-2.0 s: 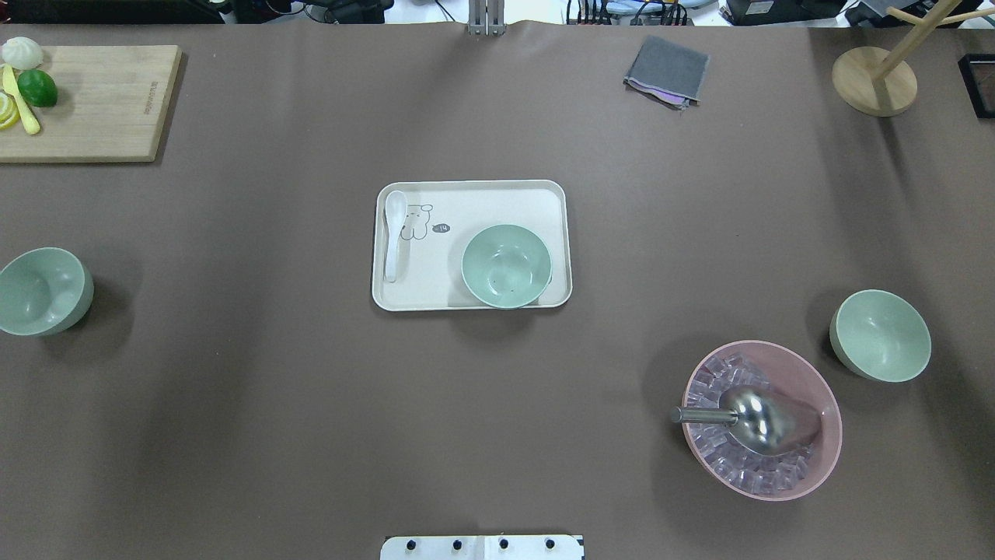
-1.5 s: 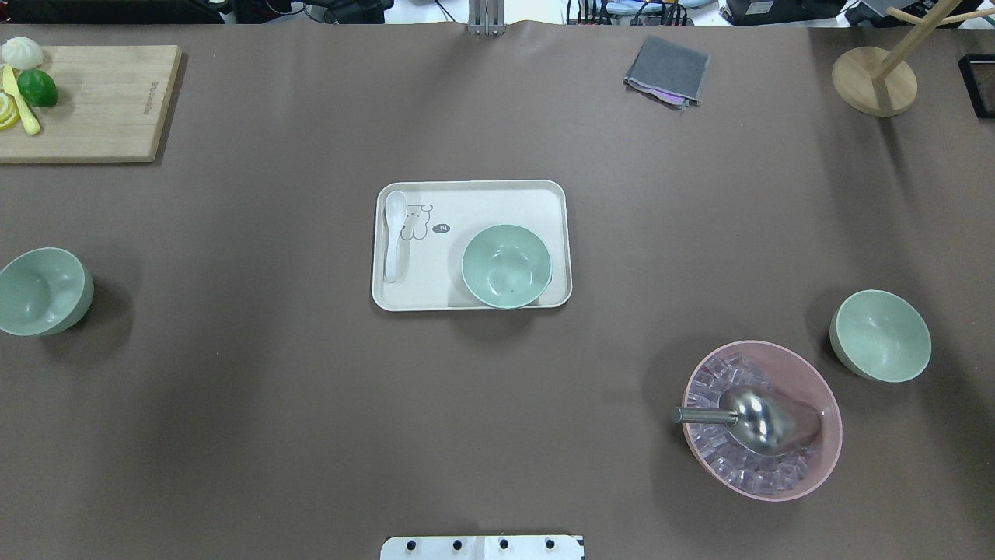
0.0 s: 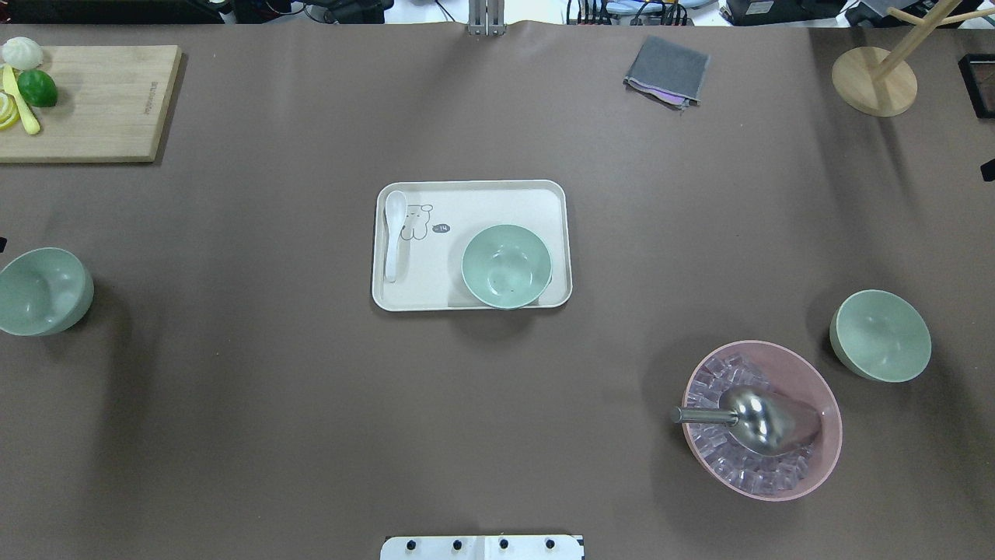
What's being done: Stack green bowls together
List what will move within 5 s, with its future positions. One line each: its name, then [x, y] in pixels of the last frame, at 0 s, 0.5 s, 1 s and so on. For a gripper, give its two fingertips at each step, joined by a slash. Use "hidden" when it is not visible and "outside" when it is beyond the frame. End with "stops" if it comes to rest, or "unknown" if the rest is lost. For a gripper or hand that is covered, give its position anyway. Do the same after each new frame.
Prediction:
green bowl: [42, 291] [45, 292] [48, 294] [58, 280] [92, 216] [166, 159] [213, 149] [257, 147] [327, 158] [372, 179] [419, 208]
green bowl: [880, 336] [880, 336] [880, 336] [880, 336] [880, 336] [880, 336] [880, 336] [880, 336] [876, 336] [865, 331] [863, 311]
robot's left gripper: outside/[1, 247] outside/[37, 271] [12, 278]/[46, 285] [34, 277]/[36, 278] [52, 227]/[54, 227] [135, 168]/[137, 167] [182, 160]/[185, 160] [220, 164]/[223, 163] [299, 179]/[301, 178] [333, 195]/[336, 194] [366, 212]/[368, 211]
robot's right gripper: [986, 176]/outside [982, 177]/outside [977, 174]/outside [961, 172]/outside [883, 172]/[941, 174] [852, 222]/[911, 221] [909, 294]/[963, 289] [902, 332]/[955, 326] [894, 340]/[941, 334] [903, 335]/[910, 334] [906, 323]/[908, 323]

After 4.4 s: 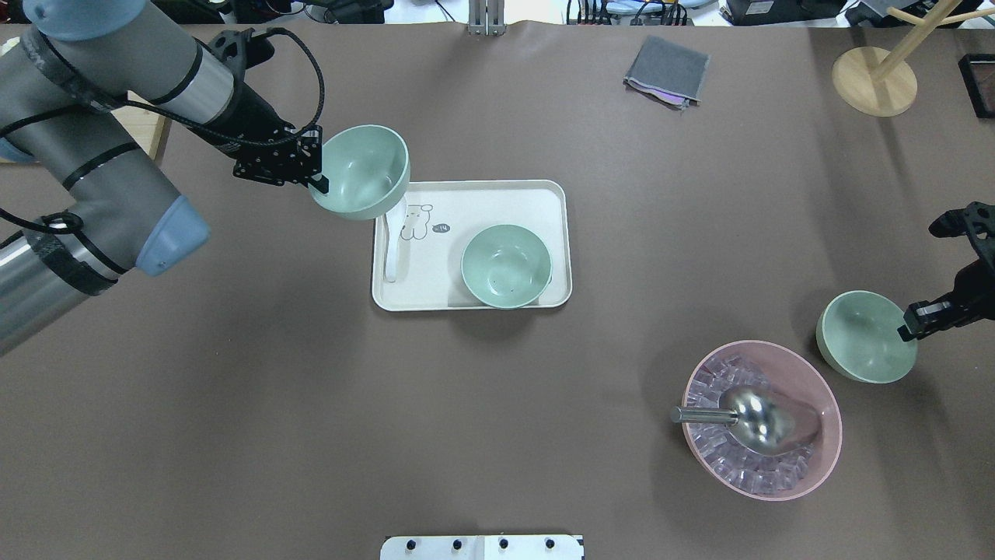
green bowl: [361, 171] [407, 200] [453, 229] [477, 239] [496, 244] [512, 250] [507, 260] stops
green bowl: [866, 336] [864, 316] [862, 296] [859, 287] [856, 281] [853, 274] [843, 245] [783, 189] [675, 173] [589, 201] [516, 227]
robot's left gripper: [323, 189]/[326, 188] [358, 206]/[361, 206] [410, 241]/[413, 240] [463, 261]/[465, 261] [476, 265]/[479, 264] [470, 252]/[476, 251] [443, 235]/[489, 225] [393, 209]/[447, 193] [303, 175]/[356, 162] [264, 167]/[316, 157] [263, 169]/[315, 158]
robot's right gripper: [901, 336]/[915, 334] [904, 330]/[906, 330] [905, 296]/[908, 296] [900, 279]/[902, 279] [898, 276]/[900, 276] [896, 274]/[898, 274] [886, 251]/[888, 251] [852, 181]/[854, 181] [699, 178]/[701, 178] [589, 212]/[591, 212] [560, 232]/[562, 232]

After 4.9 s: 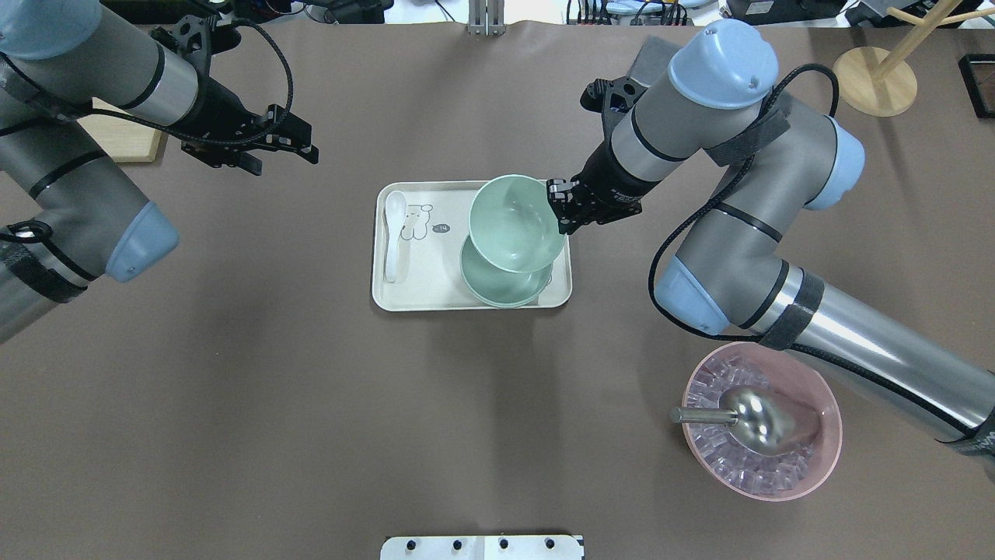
green bowl: [518, 224] [508, 244] [507, 257] stops
robot's left gripper: [263, 168]/[315, 158] [263, 169]/[315, 159] [263, 170]/[315, 159] [247, 156]/[299, 144] [104, 78]/[166, 74] outside outside outside outside outside outside
robot's right gripper: [563, 227]/[566, 228] [553, 243]/[555, 243] [546, 240]/[564, 242] [555, 198]/[611, 208] [679, 127]/[735, 142] [862, 123]/[926, 117] outside outside outside outside outside

